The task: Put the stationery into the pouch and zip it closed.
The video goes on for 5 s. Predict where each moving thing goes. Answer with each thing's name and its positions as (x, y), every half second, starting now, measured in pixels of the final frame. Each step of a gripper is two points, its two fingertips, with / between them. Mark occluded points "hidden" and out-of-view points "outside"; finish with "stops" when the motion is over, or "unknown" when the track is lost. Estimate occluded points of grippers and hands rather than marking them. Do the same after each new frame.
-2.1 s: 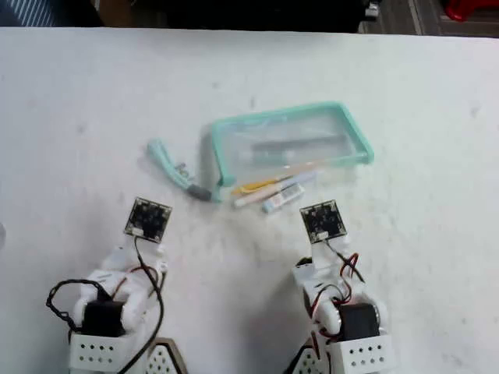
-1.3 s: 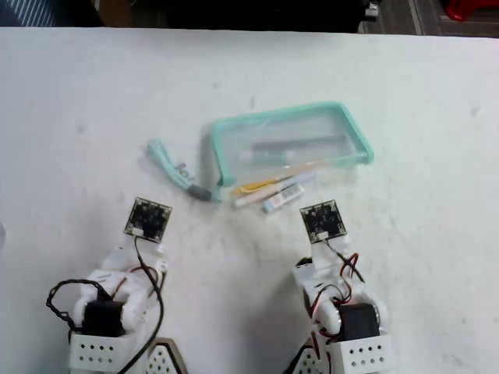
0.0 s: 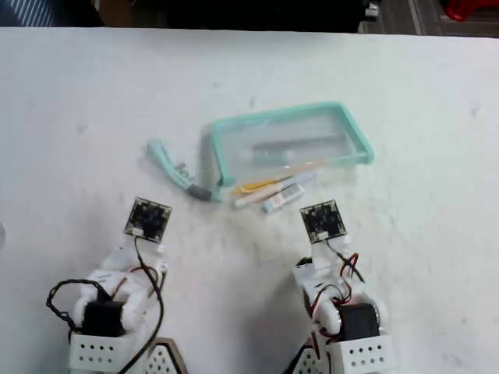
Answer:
translucent teal zipper pouch: (286, 146) (286, 146) (286, 146) (286, 146) (286, 146) (286, 146) (286, 146) (286, 146) (286, 146) (289, 139) (301, 114)
left gripper: (143, 251)/(150, 253) (143, 251)/(150, 253) (99, 238)/(107, 238) (104, 232)/(112, 234) (96, 233)/(104, 234) (87, 234)/(95, 235) (79, 236)/(87, 236) stops
right gripper: (307, 258)/(314, 256) (306, 252)/(313, 252) (334, 207)/(341, 209) (336, 211)/(343, 211) (284, 202)/(289, 198) (239, 200)/(250, 191) (200, 200)/(218, 187) (190, 199)/(205, 186) (198, 190)/(207, 181) (208, 159)/(216, 151) (239, 82)/(249, 75)

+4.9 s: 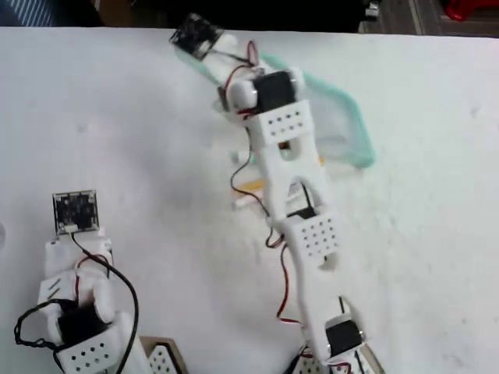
translucent teal zipper pouch: (301, 117) (300, 101) (315, 145) (328, 177) (334, 159) (339, 140) (308, 170) (248, 196) (257, 205) (248, 206) (234, 205)
left gripper: (76, 237)/(83, 236) (76, 237)/(83, 236) (78, 236)/(86, 235) (89, 229)/(98, 230) (131, 204)/(150, 208) (174, 178)/(201, 187) (204, 172)/(229, 186) (175, 206)/(210, 231) (196, 229)/(227, 257) (175, 224)/(208, 247) (138, 198)/(177, 208)
right gripper: (232, 97)/(242, 90) (267, 22)/(279, 16) (307, 15)/(328, 9) (339, 9)/(366, 4) (338, 8)/(366, 3) (338, 6)/(366, 2) (310, 13)/(339, 7) (241, 134)/(261, 124) (231, 160)/(253, 145) (212, 141)/(233, 130) (172, 125)/(192, 115)

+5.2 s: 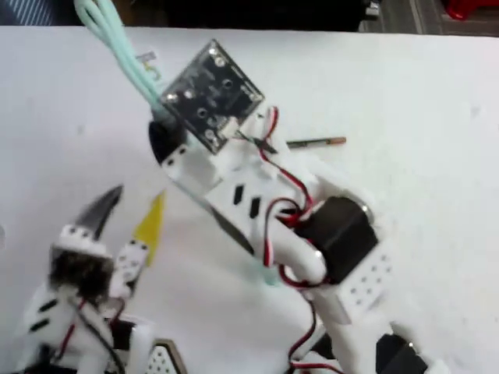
translucent teal zipper pouch: (228, 204) (204, 208) (193, 213) (189, 216) (192, 216) (198, 213) (200, 207) (200, 201) (185, 189) (184, 176) (199, 171)
left gripper: (122, 185)/(165, 191) (137, 198)/(190, 210) (155, 192)/(192, 205) (167, 186)/(189, 194) (177, 190)/(194, 194) (189, 196)/(203, 201) (193, 197)/(205, 201) (193, 197)/(205, 202) (172, 183)/(184, 185) (168, 167)/(181, 169) (182, 165)/(195, 168)
right gripper: (154, 120)/(173, 110) (130, 93)/(151, 85) (133, 113)/(155, 101) (153, 132)/(174, 118) (168, 123)/(189, 111) (173, 100)/(193, 90) (201, 79)/(221, 72) (223, 59)/(242, 54) (271, 84)/(306, 74) (320, 113)/(349, 101) (313, 141)/(334, 124)

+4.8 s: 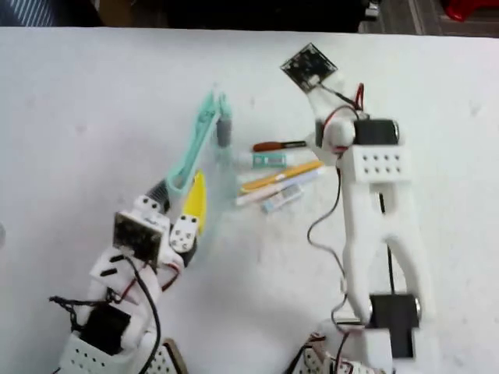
black marker with red cap: (299, 144) (299, 144) (299, 144) (303, 133) (344, 71) (390, 34) (349, 62) (302, 55) (241, 61) (176, 73) (136, 80)
left gripper: (187, 168)/(200, 171) (175, 160)/(188, 164) (173, 159)/(186, 162) (172, 167)/(199, 175) (190, 180)/(208, 187) (184, 181)/(198, 186) (182, 182)/(196, 185) (182, 182)/(196, 185) (183, 182)/(198, 187) (183, 182)/(201, 190) (183, 182)/(202, 191)
right gripper: (316, 135)/(340, 119) (309, 149)/(324, 132) (307, 149)/(315, 138) (312, 142)/(318, 134) (345, 83)/(353, 77) (384, 46)/(397, 42) (339, 94)/(359, 86) (288, 89)/(310, 83) (235, 93)/(254, 87) (180, 105)/(197, 97) (147, 112)/(161, 104)

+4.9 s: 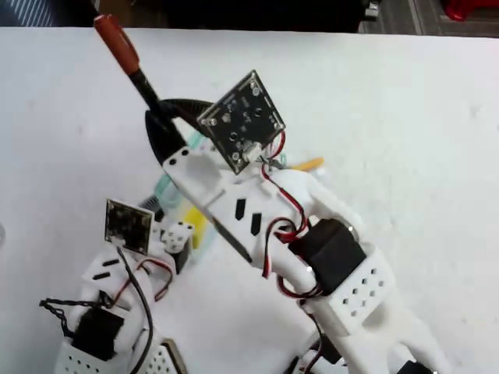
black marker with red cap: (138, 77) (137, 94) (168, 124) (174, 139) hidden hidden hidden hidden hidden hidden hidden
right gripper: (148, 110)/(163, 101) (146, 123)/(159, 115) (166, 143)/(180, 134) (172, 156)/(184, 143) (178, 162)/(214, 122) (304, 99)/(343, 91) (308, 136)/(337, 144) (301, 151)/(324, 166) (298, 153)/(314, 166) (298, 156)/(310, 166) (303, 156)/(313, 164)

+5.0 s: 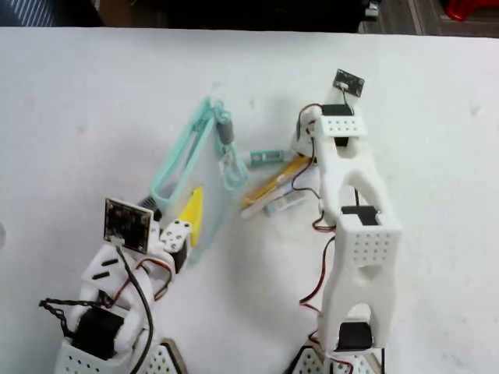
translucent teal zipper pouch: (197, 174) (197, 174) (197, 174) (200, 174) (207, 177) (209, 177) (208, 177) (208, 177) (200, 177) (154, 168) (154, 168)
yellow pen: (281, 178) (283, 180) (302, 177) (313, 118) (259, 110) hidden hidden hidden hidden hidden hidden
pastel pink and lavender pen: (282, 191) (285, 192) (292, 200) stops
small white and blue eraser: (286, 203) (287, 205) (293, 211) (295, 213) (296, 213) hidden hidden hidden (296, 213) stops
left gripper: (179, 180)/(200, 186) (179, 180)/(200, 186) (179, 180)/(200, 186) (182, 181)/(204, 187) (187, 182)/(215, 192) (189, 183)/(220, 194) (188, 183)/(219, 194) (188, 183)/(218, 194) (180, 184)/(204, 192) (129, 177)/(151, 178) (129, 177)/(150, 178)
right gripper: (303, 156)/(313, 164) (307, 157)/(314, 164) (330, 144)/(338, 151) (340, 75)/(354, 79) (276, 68)/(296, 64) (226, 88)/(250, 73) (197, 112)/(225, 86) (169, 137)/(201, 99) (246, 106)/(275, 90) (253, 157)/(277, 139) (249, 171)/(263, 150)

